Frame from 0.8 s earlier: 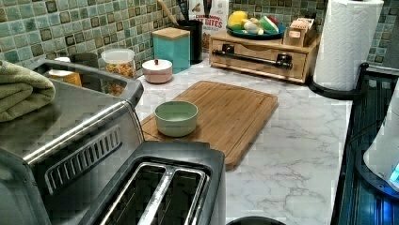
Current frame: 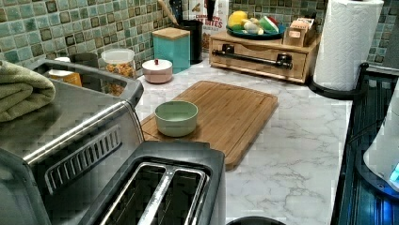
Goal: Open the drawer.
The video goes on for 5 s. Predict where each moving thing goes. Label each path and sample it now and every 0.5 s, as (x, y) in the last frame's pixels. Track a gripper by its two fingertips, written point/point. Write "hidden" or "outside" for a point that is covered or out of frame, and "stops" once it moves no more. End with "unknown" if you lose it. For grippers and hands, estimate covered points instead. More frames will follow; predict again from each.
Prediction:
black robot gripper: (187, 21)/(210, 17) (194, 30)/(216, 25) (214, 35)/(231, 26) (224, 36)/(240, 26) (233, 37)/(246, 28) (237, 44)/(249, 34) (242, 53)/(254, 41) (238, 53)/(252, 42) (235, 56)/(250, 45) (233, 65)/(247, 53) (232, 74)/(245, 61)

